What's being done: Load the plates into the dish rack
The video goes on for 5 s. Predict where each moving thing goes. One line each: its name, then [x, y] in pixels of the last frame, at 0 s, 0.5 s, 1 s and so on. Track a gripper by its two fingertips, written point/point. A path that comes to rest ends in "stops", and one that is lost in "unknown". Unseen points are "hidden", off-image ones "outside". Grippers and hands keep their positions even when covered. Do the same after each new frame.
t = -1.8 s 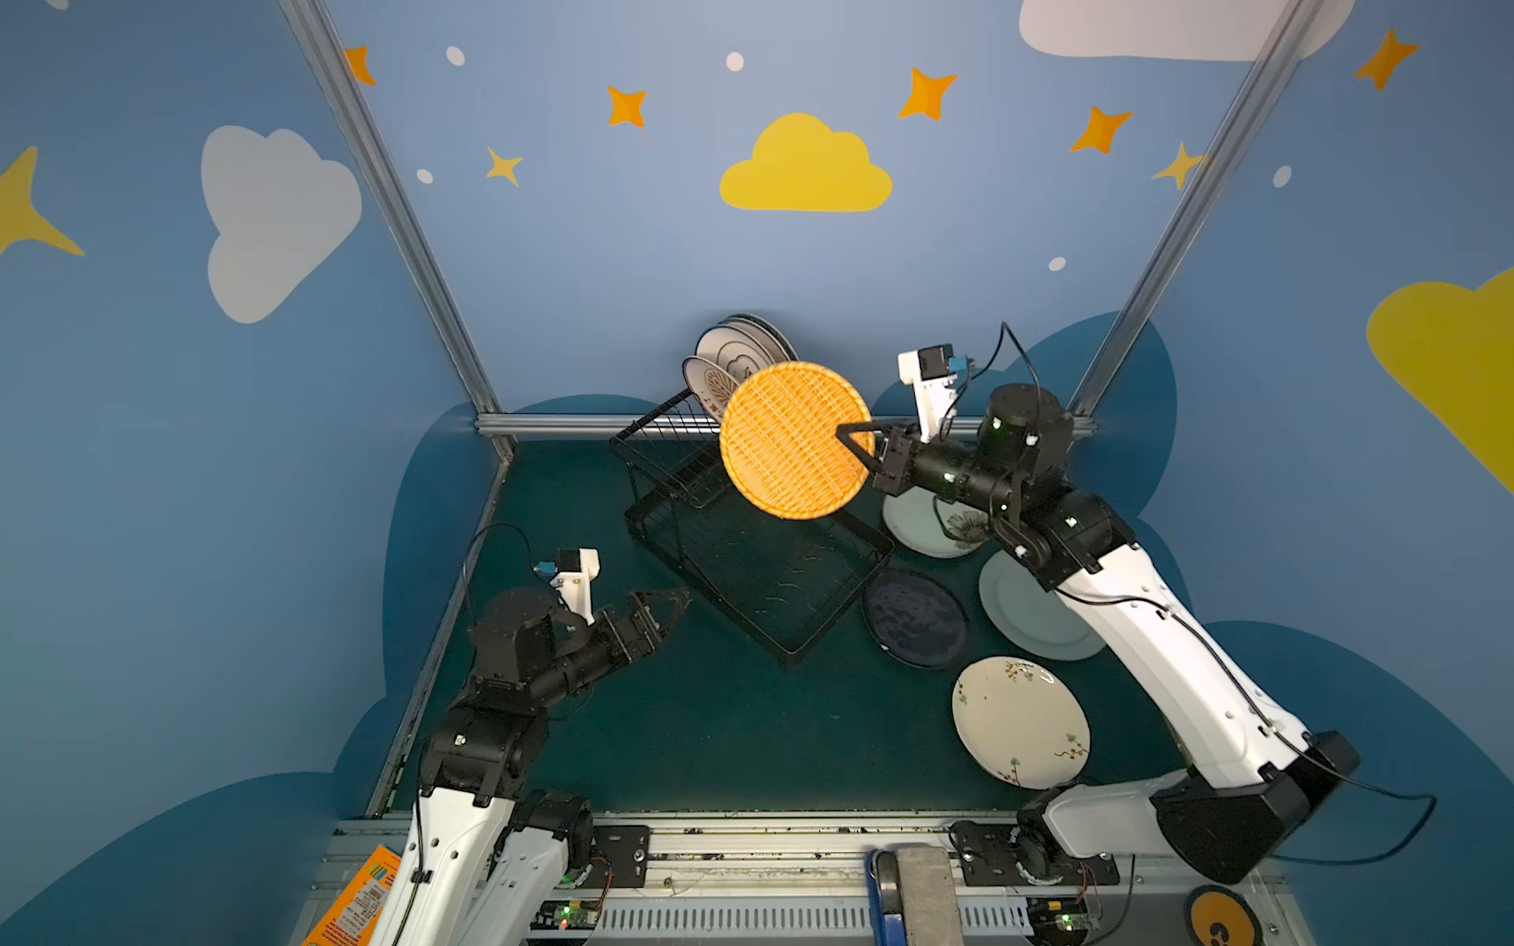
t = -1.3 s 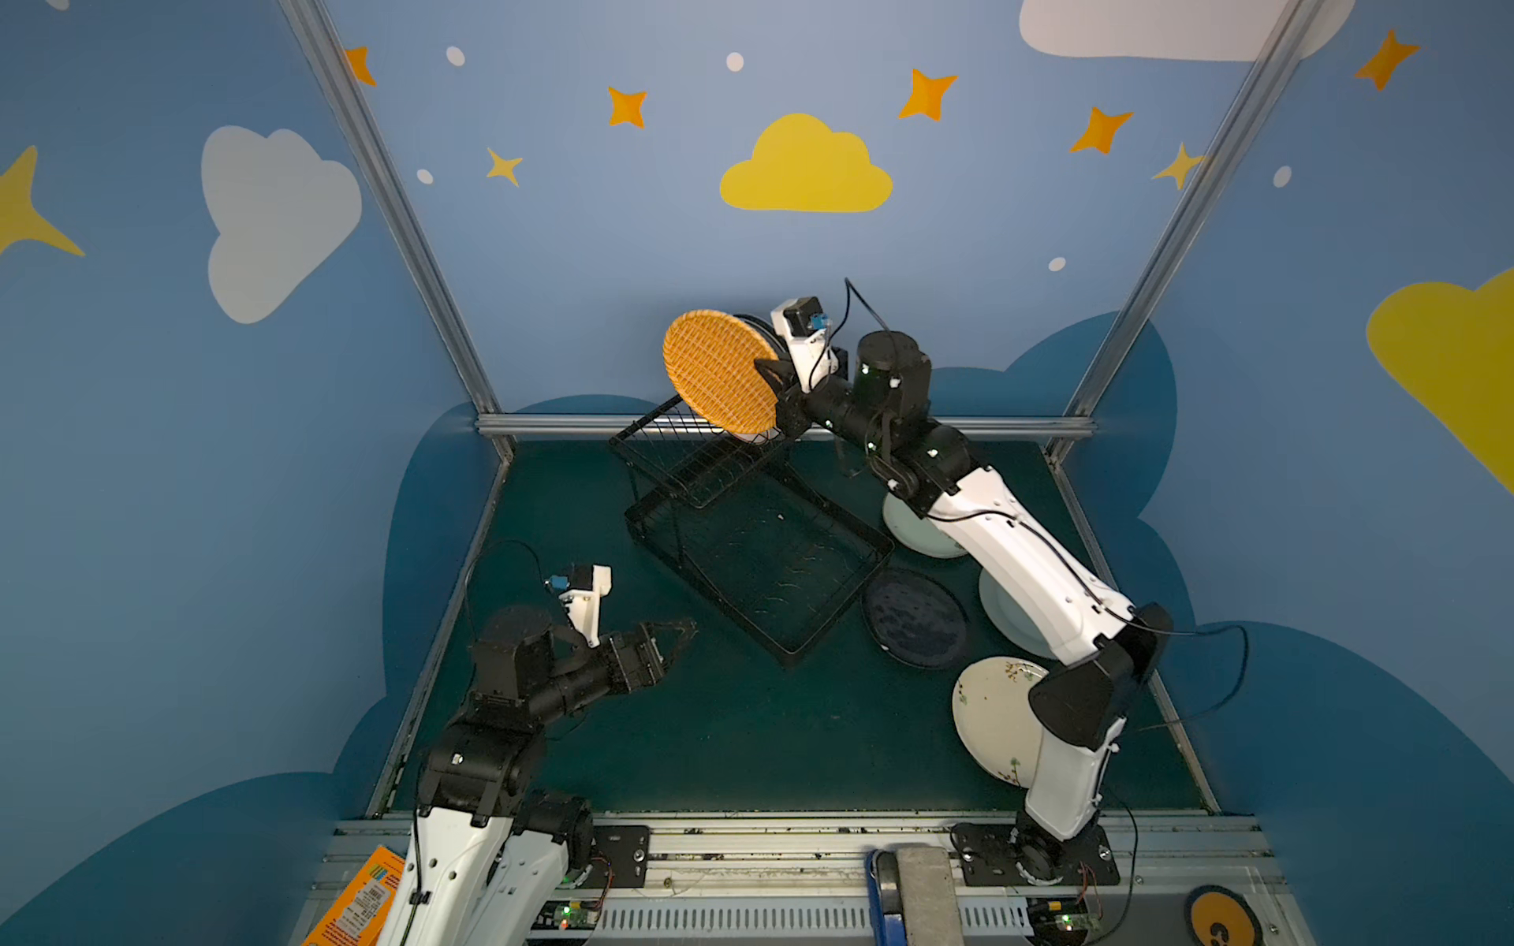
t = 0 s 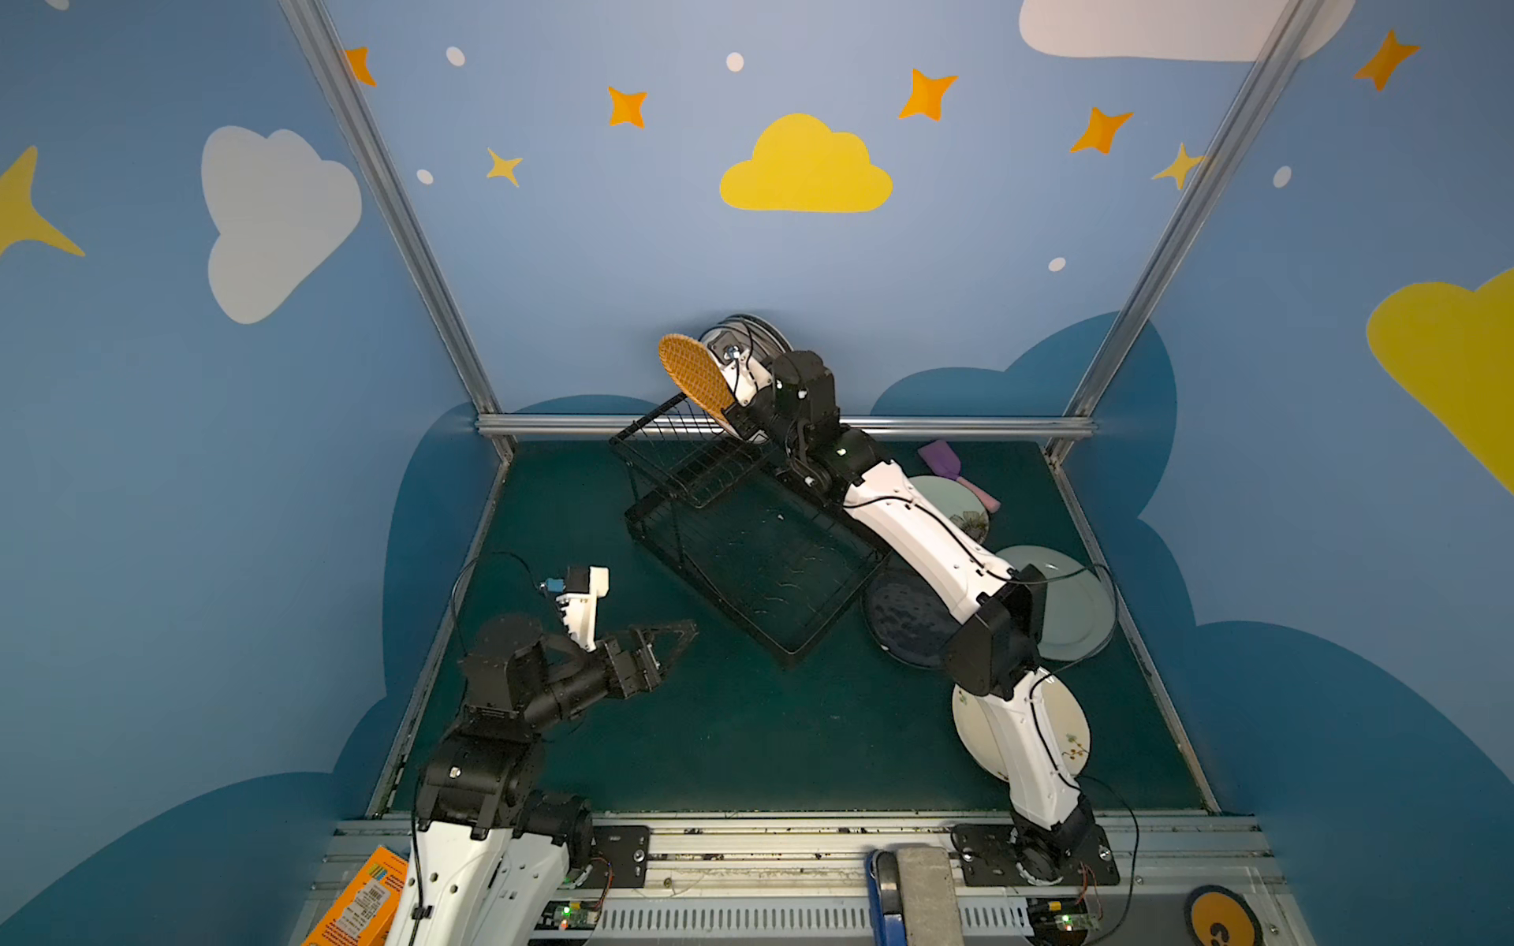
robot's left gripper: [656, 626]/[695, 631] [653, 622]/[692, 627] [653, 622]/[691, 626] [653, 622]/[691, 625] [652, 622]/[690, 625] [652, 622]/[690, 625] [650, 623]/[689, 621] [646, 623]/[685, 616] [673, 637]/[709, 628] [720, 667]/[766, 650] [738, 636]/[781, 607]
robot's right gripper: [727, 367]/[728, 366] [727, 374]/[729, 373] [731, 382]/[732, 381] [734, 386]/[735, 385] [734, 391]/[735, 390] [722, 393]/[734, 384] [708, 399]/[744, 373] [778, 406]/[829, 379] [902, 483]/[948, 483] [876, 518]/[912, 531] [870, 529]/[901, 542]

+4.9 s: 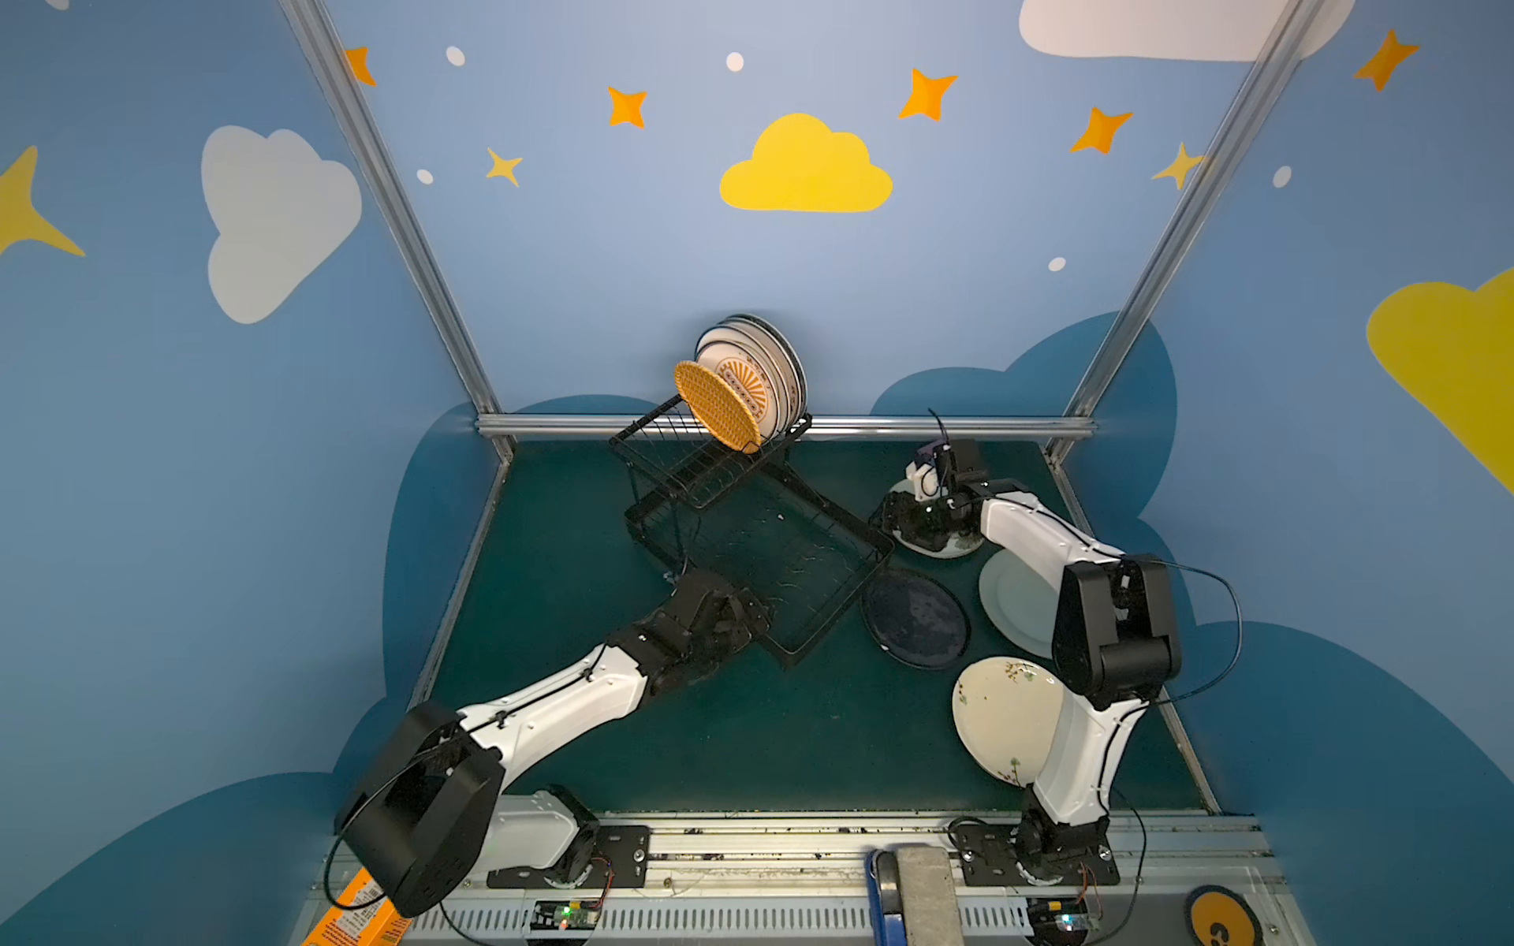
orange woven plate: [717, 407] [717, 407] [714, 407] [698, 404] [684, 404] [672, 404] [672, 404] [674, 404] [687, 412] [726, 410] [753, 407]
black wire dish rack: [745, 518] [745, 518] [743, 518] [722, 518] [703, 518] [686, 518] [686, 518] [688, 518] [700, 527] [727, 524] [745, 520]
white plate with orange sunburst: [736, 395] [736, 395] [733, 395] [719, 393] [708, 394] [698, 397] [698, 397] [698, 397] [711, 403] [748, 404] [774, 404]
white dark-rimmed plate: [743, 383] [743, 383] [740, 383] [729, 383] [718, 385] [710, 390] [710, 390] [710, 390] [723, 396] [761, 399] [788, 400]
white dark-rimmed plate: [757, 374] [757, 374] [755, 374] [745, 374] [735, 378] [729, 383] [729, 383] [729, 383] [742, 391] [782, 395] [810, 397]
robot's left gripper: [731, 640]/[775, 612] [751, 631]/[792, 600] [742, 624]/[777, 588] [713, 624]/[748, 587] [673, 628]/[710, 589] [614, 637]/[647, 591] [608, 642]/[640, 597] [624, 651]/[656, 609] [658, 656]/[696, 620] [672, 642]/[712, 609] [657, 618]/[695, 583]
robot's right gripper: [870, 522]/[900, 533] [859, 540]/[889, 551] [856, 544]/[884, 554] [829, 553]/[856, 560] [800, 576]/[827, 578] [771, 609]/[801, 608] [770, 574]/[792, 568] [789, 581]/[792, 580] [807, 589]/[807, 589] [830, 609]/[830, 609] [832, 611]/[832, 611]

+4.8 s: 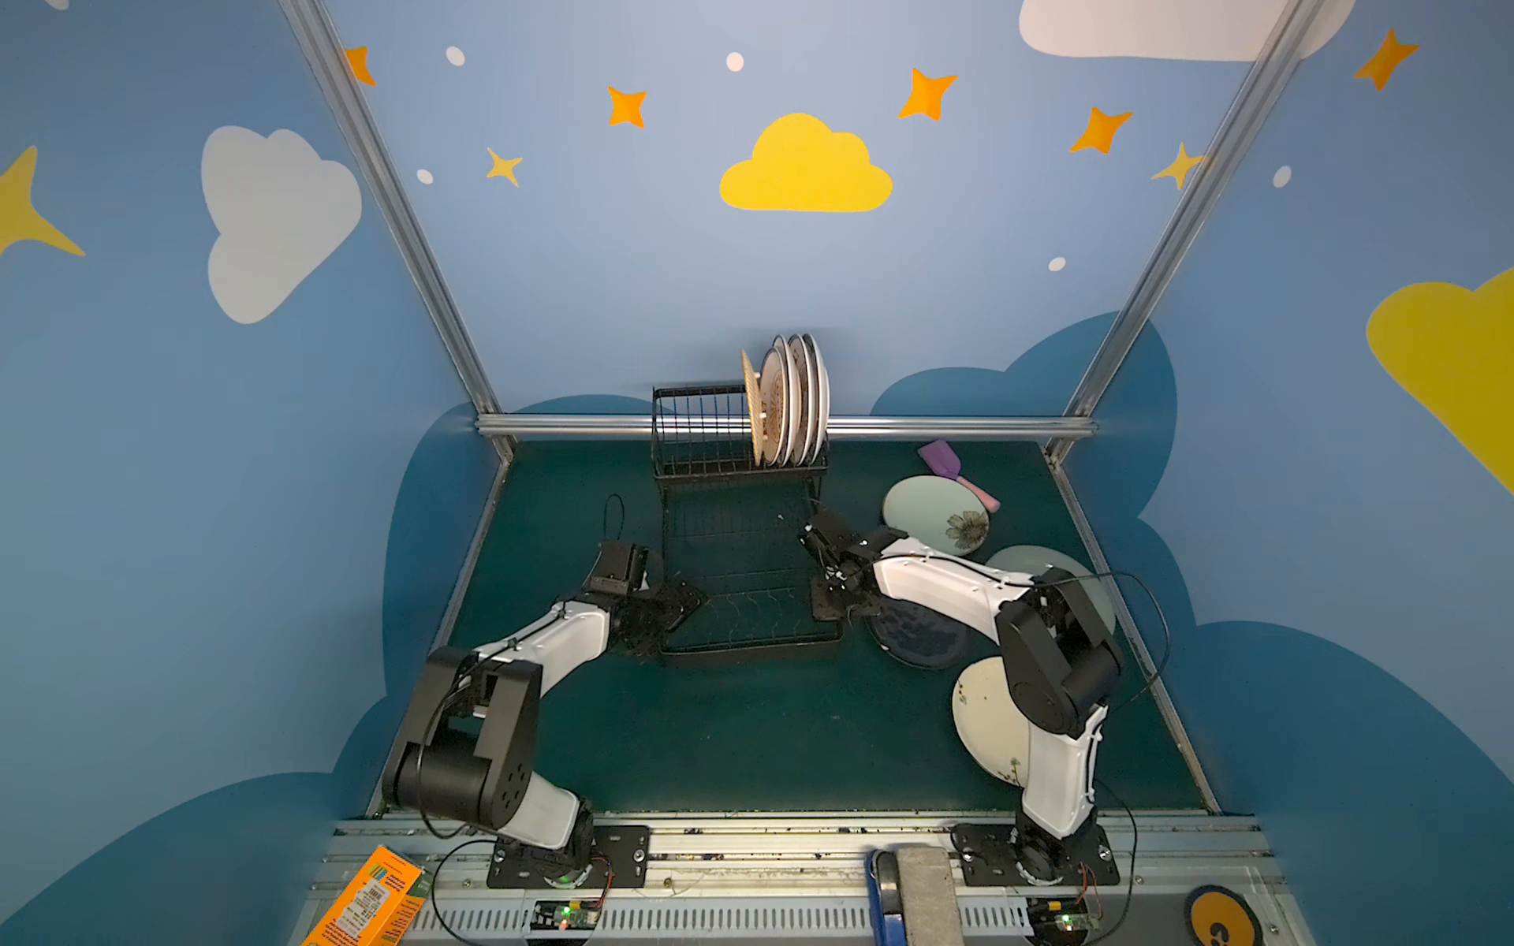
dark blue plate: [916, 617] [916, 617] [916, 617] [916, 617] [916, 617] [904, 617] [886, 615] [879, 613] [876, 609] [883, 602] [892, 593]
robot's left gripper: [670, 632]/[709, 599] [632, 614]/[670, 580] [679, 640]/[712, 613] [731, 653]/[766, 632] [740, 646]/[775, 626] [739, 628]/[773, 610] [728, 614]/[761, 595] [716, 610]/[748, 589] stops
robot's right gripper: [833, 611]/[833, 611] [816, 603]/[834, 602] [828, 563]/[873, 561] [950, 605]/[986, 632] [942, 599]/[973, 626] [933, 592]/[958, 619] [914, 635]/[923, 646] [912, 636]/[918, 643] [912, 633]/[914, 635] [923, 617]/[923, 617] [942, 607]/[942, 608]

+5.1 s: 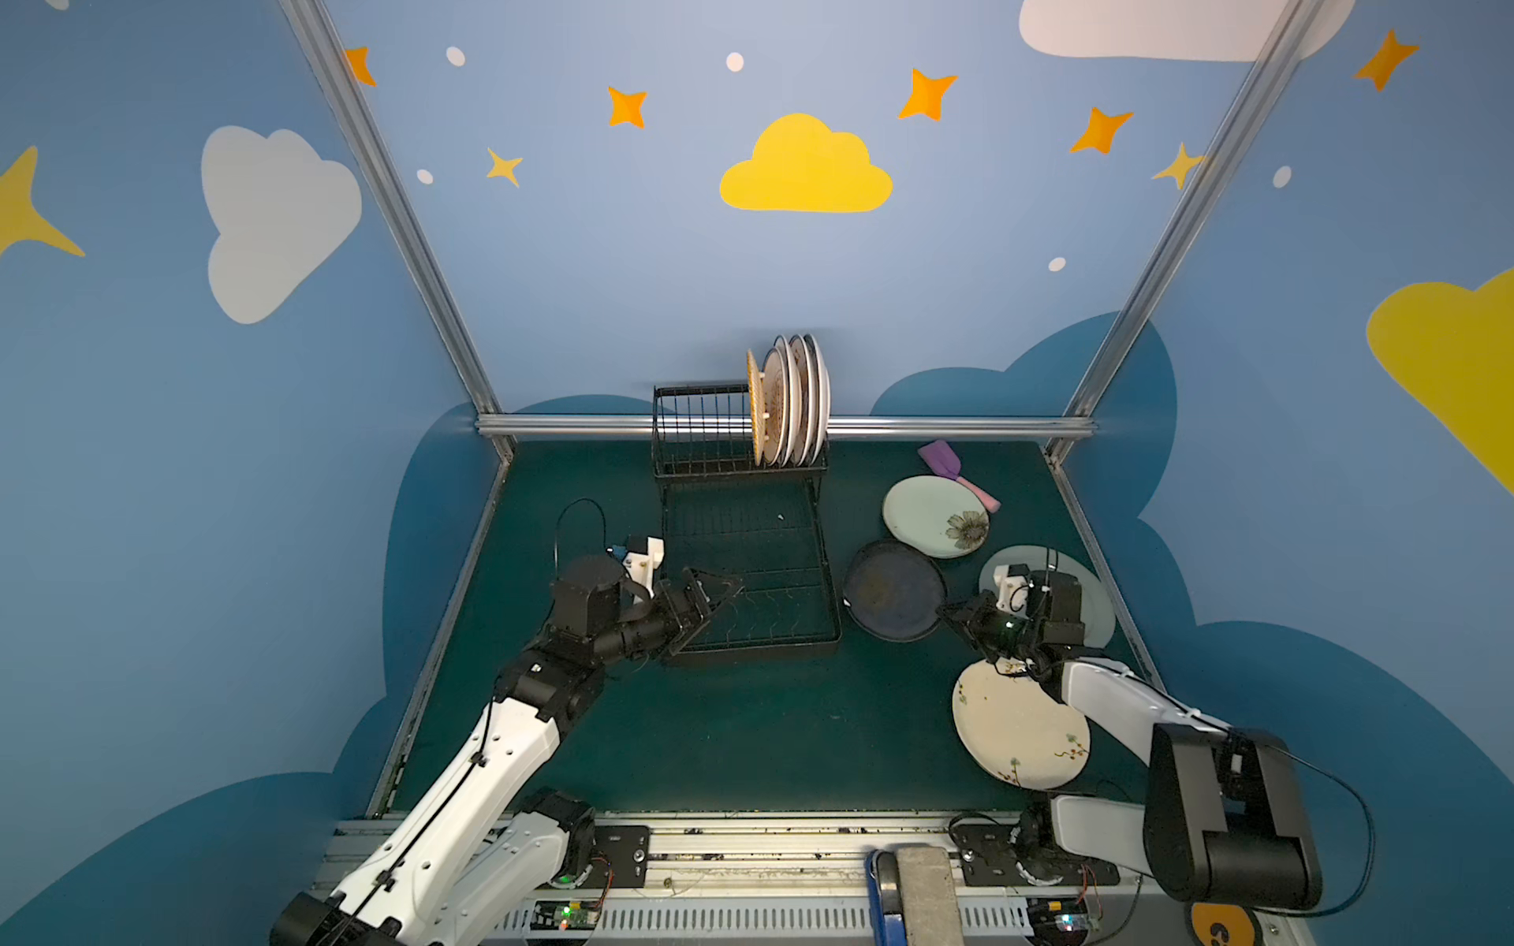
dark blue plate: [894, 591] [897, 577] [899, 567] [899, 566] [899, 568] [904, 563] [885, 582] [783, 520] [700, 448] [708, 416] [725, 402]
robot's left gripper: [711, 608]/[742, 586] [752, 582]/[798, 597] [849, 583]/[877, 650] [901, 592]/[903, 640] [911, 592]/[910, 615] [920, 593]/[919, 596] [904, 605]/[904, 608] [782, 538]/[787, 542] [699, 423]/[704, 423] [701, 382]/[705, 382] [718, 357]/[722, 357]
robot's right gripper: [942, 607]/[942, 607] [946, 593]/[946, 594] [949, 582]/[949, 583] [947, 587]/[947, 587] [949, 585]/[949, 586] [952, 578]/[952, 578] [945, 522]/[965, 548] [950, 506]/[978, 525] [892, 537]/[923, 543] [881, 557]/[913, 560] [877, 562]/[909, 565]

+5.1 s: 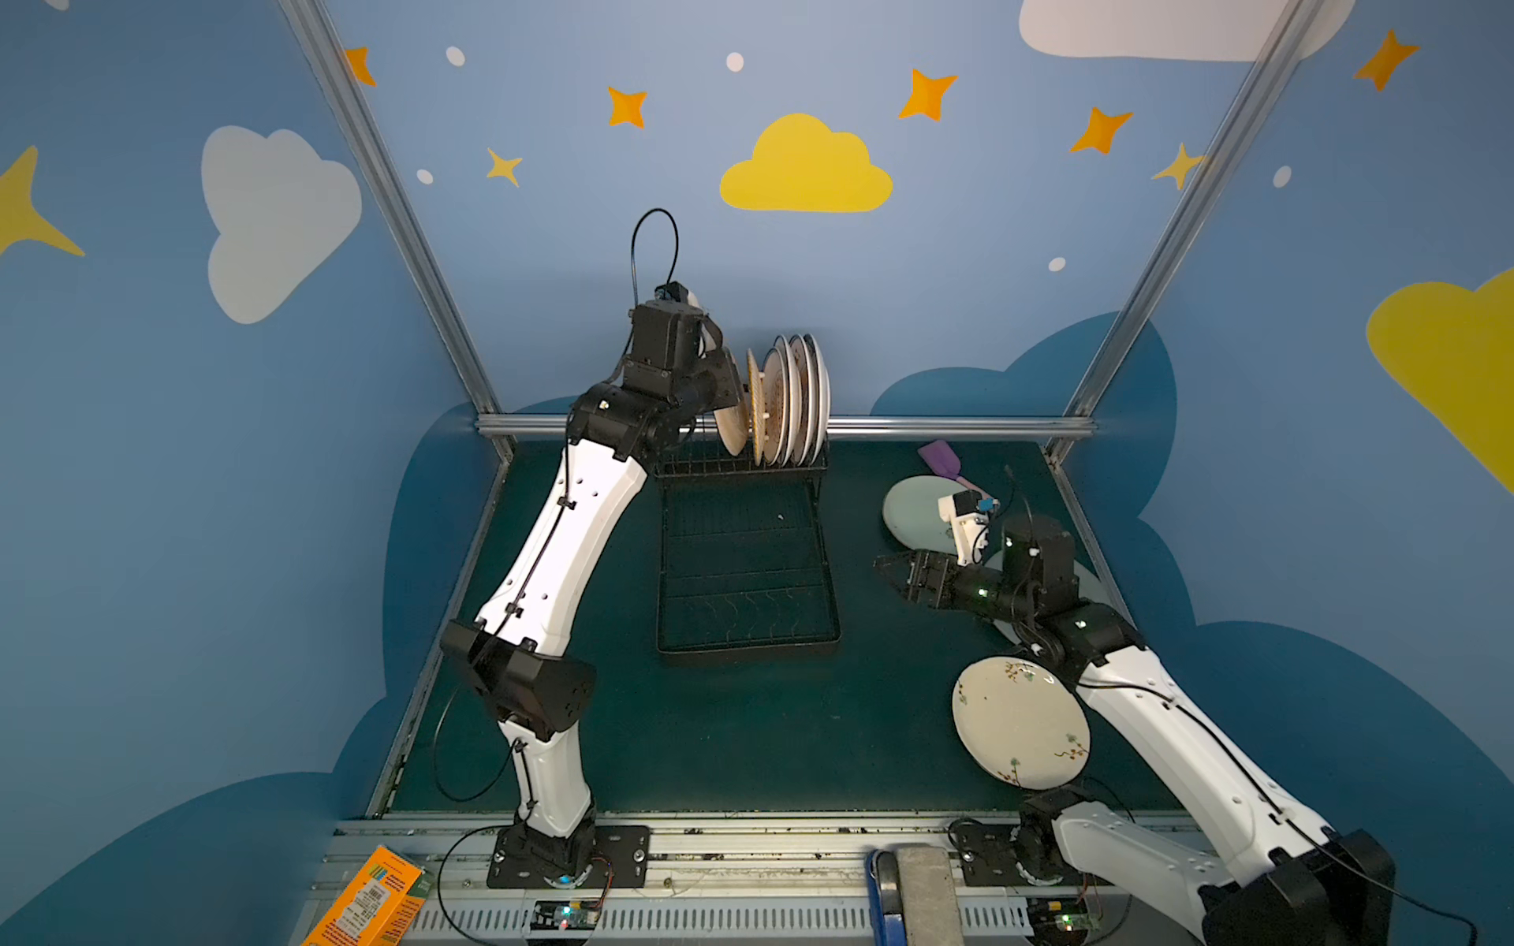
robot's left gripper: [720, 364]/[725, 363] [727, 374]/[731, 373] [737, 378]/[741, 378] [738, 376]/[742, 376] [737, 373]/[743, 373] [739, 373]/[750, 373] [734, 368]/[753, 368] [696, 351]/[739, 347] [648, 495]/[695, 493] [675, 586]/[709, 589] [673, 579]/[707, 586]
robot's right gripper: [877, 562]/[909, 566] [877, 564]/[909, 566] [877, 567]/[910, 570] [877, 568]/[909, 571] [876, 570]/[908, 573] [876, 571]/[909, 574] [877, 572]/[910, 576] [905, 551]/[941, 564] [934, 542]/[961, 573] [940, 539]/[951, 565] [944, 535]/[945, 542]

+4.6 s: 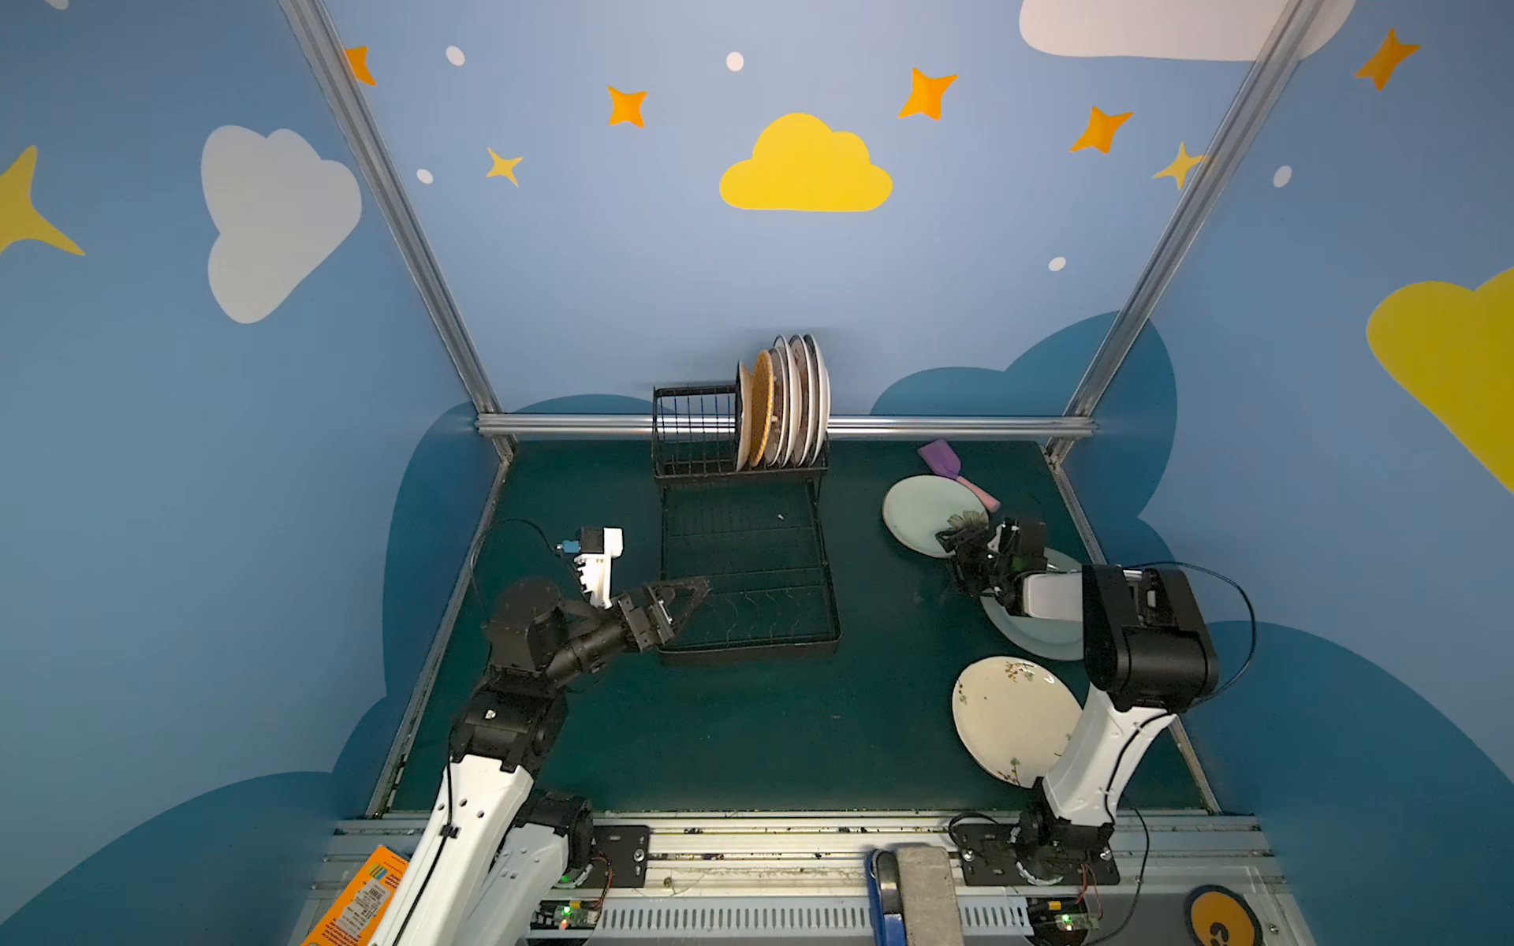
pale green flower plate: [934, 516] [929, 512] [923, 509] [912, 512] [908, 508] [916, 504] [892, 541] [878, 553] [870, 557] [868, 558] [852, 572]
robot's left gripper: [676, 584]/[709, 588] [672, 578]/[705, 586] [664, 575]/[698, 581] [662, 576]/[697, 581] [656, 580]/[693, 584] [714, 585]/[754, 610] [808, 582]/[845, 648] [863, 586]/[868, 640] [876, 590]/[873, 618] [885, 585]/[883, 590] [870, 592]/[869, 598]
robot's right gripper: [941, 535]/[950, 559] [945, 537]/[945, 539] [945, 544]/[946, 544] [936, 545]/[936, 546] [940, 531]/[940, 532] [953, 535]/[954, 536] [943, 572]/[944, 573] [926, 581]/[926, 581] [921, 583]/[922, 584] [922, 581]/[923, 582] [913, 545]/[926, 569]

